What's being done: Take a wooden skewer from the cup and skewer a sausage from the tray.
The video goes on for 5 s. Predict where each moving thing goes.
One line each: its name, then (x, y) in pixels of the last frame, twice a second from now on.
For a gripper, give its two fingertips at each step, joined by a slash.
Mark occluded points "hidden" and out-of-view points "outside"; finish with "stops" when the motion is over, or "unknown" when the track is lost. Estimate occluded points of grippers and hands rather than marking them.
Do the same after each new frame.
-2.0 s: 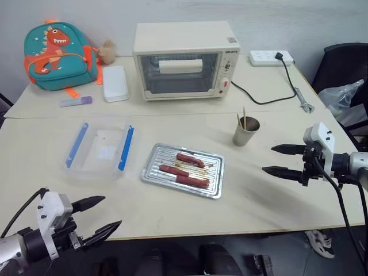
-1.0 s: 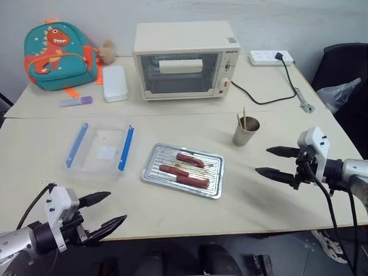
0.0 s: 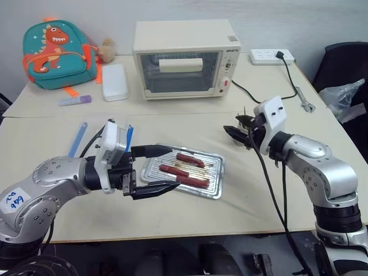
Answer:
wooden skewer: (245, 123) (244, 123) (241, 126) (241, 125) (240, 115) (234, 97) (227, 78) (219, 77) stops
wooden skewer: (242, 127) (241, 127) hidden (244, 136) stops
metal cup: (246, 131) (245, 131) (245, 135) (239, 138) (240, 137) stops
left gripper: (173, 150)/(181, 183) (172, 149)/(180, 182) (172, 148)/(180, 182) (172, 146)/(180, 180) (177, 137)/(185, 167) (188, 115)/(199, 138) (199, 93)/(213, 108) (205, 83)/(220, 95) (207, 83)/(221, 92) (211, 83)/(220, 89) (214, 83)/(219, 86)
right gripper: (235, 117)/(223, 126) (236, 117)/(227, 124) (239, 115)/(235, 118) (241, 112)/(238, 114) (243, 100)/(240, 102) (242, 78)/(240, 81) (242, 56)/(240, 59) (236, 53)/(234, 57) (237, 55)/(235, 58) stops

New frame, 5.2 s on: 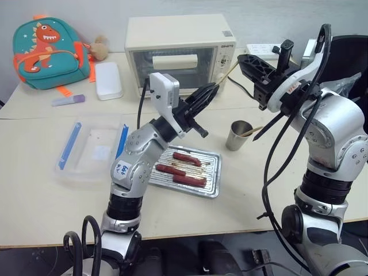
wooden skewer: (221, 79) (191, 99) (152, 125) (131, 145) (136, 157) (137, 156) (138, 155) (140, 153) (140, 152) (141, 152) (146, 161)
red sausage: (189, 181) (191, 181) (192, 181) (193, 181) (191, 181) (191, 180) (191, 180) (190, 179) (190, 179) (196, 177) (205, 174)
left gripper: (216, 83)/(219, 85) (186, 102)/(188, 105) (148, 125)/(149, 129) (127, 144)/(128, 148) (131, 155)/(132, 160) (132, 154)/(133, 159) (133, 153)/(134, 158) (135, 152)/(135, 156) (135, 150)/(136, 154) (136, 150)/(137, 155) (141, 159)/(142, 164)
right gripper: (239, 55)/(237, 59) (230, 85)/(227, 93) (217, 122)/(213, 136) (205, 153)/(202, 167) (194, 173)/(194, 182) (193, 173)/(192, 184) (193, 173)/(190, 185) (192, 175)/(189, 183) (192, 175)/(189, 183) (199, 173)/(196, 180) (210, 170)/(209, 178)

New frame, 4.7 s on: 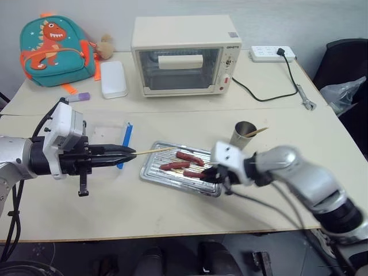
wooden skewer: (141, 152) (149, 167) (156, 173) (158, 173) (156, 169) (157, 169) (162, 169) (171, 168) (167, 167) (133, 155) (94, 141)
red sausage: (199, 175) (210, 174) (212, 169) (210, 169) (210, 171) (209, 169) (207, 170) (204, 169) (198, 166) (156, 142) (108, 121)
left gripper: (136, 151)/(137, 155) (144, 165)/(145, 170) (152, 170)/(152, 175) (155, 170)/(154, 175) (152, 167)/(151, 172) (152, 166)/(152, 171) (159, 166)/(158, 171) (169, 165)/(168, 170) (165, 165)/(164, 170) (129, 155)/(130, 159) (91, 143)/(94, 145)
right gripper: (202, 172)/(200, 179) (216, 169)/(214, 178) (219, 164)/(218, 174) (217, 165)/(216, 174) (217, 166)/(216, 176) (217, 165)/(216, 175) (214, 165)/(214, 175) (212, 164)/(210, 175) (209, 156)/(210, 171) (206, 125)/(204, 150) (203, 107)/(197, 137)

